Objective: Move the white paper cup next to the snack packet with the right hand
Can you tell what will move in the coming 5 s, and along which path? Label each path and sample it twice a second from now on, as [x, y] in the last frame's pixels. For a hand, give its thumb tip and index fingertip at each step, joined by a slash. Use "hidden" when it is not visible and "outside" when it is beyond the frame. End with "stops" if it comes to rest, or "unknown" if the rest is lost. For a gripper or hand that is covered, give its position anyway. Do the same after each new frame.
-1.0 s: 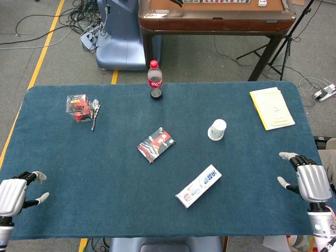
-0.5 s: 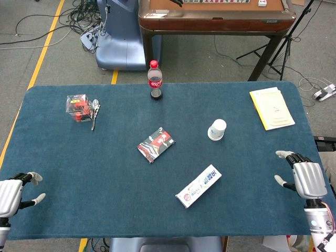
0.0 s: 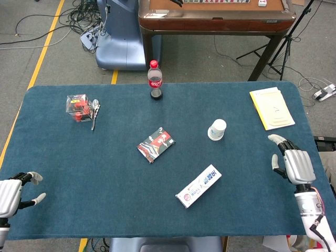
white paper cup: [217, 130] [217, 130] [217, 130] [217, 130] [217, 130] [214, 131] [213, 131] [204, 137] [196, 143] [193, 148] [189, 151]
right robot hand: [275, 155]/[268, 137] [268, 137]/[259, 118] [249, 131]/[241, 115] [240, 130]/[231, 115] [232, 132]/[223, 119] [227, 134]/[217, 120] [226, 134]/[216, 121] [217, 139]/[208, 127] [208, 143]/[196, 131] [204, 145]/[191, 133] [199, 148]/[186, 137]

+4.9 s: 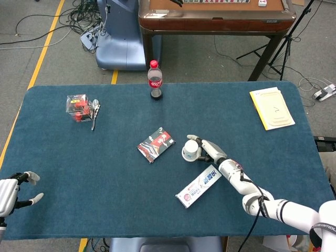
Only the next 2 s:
white paper cup: [190, 151] [183, 154] [177, 158] [174, 160] [173, 161]
right robot hand: [200, 148]/[187, 137] [193, 150]/[180, 139] [187, 153]/[173, 142] [184, 154]/[170, 142] [195, 153]/[186, 132]

